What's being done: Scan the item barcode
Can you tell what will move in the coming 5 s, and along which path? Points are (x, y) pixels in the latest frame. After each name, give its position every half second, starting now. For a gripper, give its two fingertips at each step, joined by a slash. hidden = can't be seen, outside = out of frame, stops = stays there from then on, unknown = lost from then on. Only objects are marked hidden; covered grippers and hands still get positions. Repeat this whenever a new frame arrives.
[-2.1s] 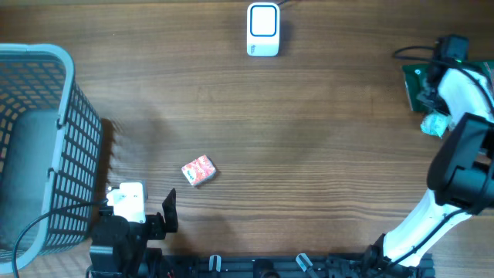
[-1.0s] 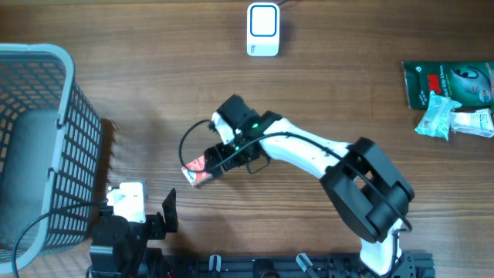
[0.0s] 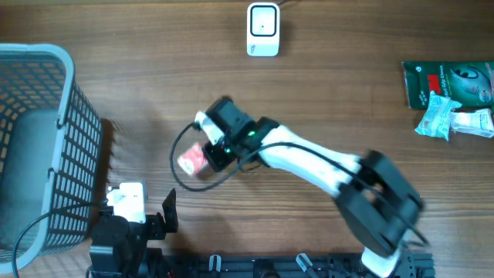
small red and white packet: (193, 159) (206, 128) (208, 162) (189, 205) (189, 205) (187, 206) (200, 161) (222, 138) hidden (273, 7) (306, 13)
robot's right gripper: (206, 158)/(206, 158) (217, 78)/(217, 78) (215, 111)/(217, 98) (206, 157)/(220, 159) (192, 196)/(219, 204) (194, 203)/(195, 203) (205, 126)/(205, 125) (227, 124)/(227, 123) (285, 20)/(286, 19) (265, 6)/(265, 6) (295, 11)/(295, 10)

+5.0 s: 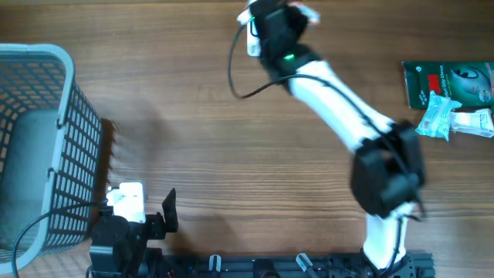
small red and white packet: (306, 13) (464, 123) (492, 150) stops
robot's left gripper: (129, 190)/(172, 190) (129, 190)/(172, 190) (129, 190)/(172, 190) (129, 190)/(172, 191) (129, 190)/(172, 190) (129, 190)/(172, 190) (129, 190)/(172, 190) (129, 190)/(172, 190) (129, 190)/(172, 190) (129, 186)/(172, 187) (134, 141)/(178, 149)
robot's right gripper: (295, 11)/(295, 10) (482, 115)/(483, 116) (488, 81)/outside (453, 117)/outside (417, 175)/(476, 181) (376, 168)/(420, 162) (356, 140)/(395, 134) (351, 142)/(388, 141) stops

